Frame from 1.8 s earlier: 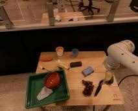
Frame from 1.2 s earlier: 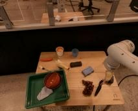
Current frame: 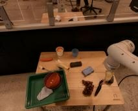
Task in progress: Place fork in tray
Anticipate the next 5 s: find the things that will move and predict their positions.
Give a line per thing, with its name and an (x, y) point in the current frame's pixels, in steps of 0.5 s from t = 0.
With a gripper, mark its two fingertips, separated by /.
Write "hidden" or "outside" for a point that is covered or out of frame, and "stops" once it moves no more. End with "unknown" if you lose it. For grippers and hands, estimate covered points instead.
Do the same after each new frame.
robot's right gripper: (107, 80)/(102, 65) (107, 80)/(102, 65) (104, 77)/(99, 62) (88, 70)/(82, 56) (81, 69)/(75, 55) (81, 69)/(74, 55) (75, 68)/(67, 55) (59, 67)/(51, 55) (55, 66)/(46, 55) (53, 64)/(44, 53) (50, 62)/(40, 53)

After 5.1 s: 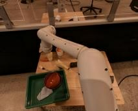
robot's right gripper: (50, 62)/(40, 53) (50, 62)/(40, 54) (48, 67)/(37, 60) (46, 67)/(35, 61) (47, 68)/(37, 61) (51, 73)/(44, 65) (50, 73)/(43, 65) (50, 74)/(44, 66) (48, 72)/(46, 68) (48, 70)/(47, 69) (48, 70)/(47, 70)

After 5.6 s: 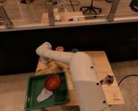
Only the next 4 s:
metal fork: (44, 69) (38, 64) (35, 69) (33, 76) (33, 79) (35, 83) (36, 86) (37, 88) (38, 90)
robot's right gripper: (47, 69)/(47, 68) (42, 62)/(42, 62) (40, 67)/(39, 66) (35, 73)/(34, 73) (35, 74)/(35, 73) (35, 79)/(34, 79) (38, 82)/(31, 83) (43, 83)/(26, 87) (43, 82)/(26, 86)

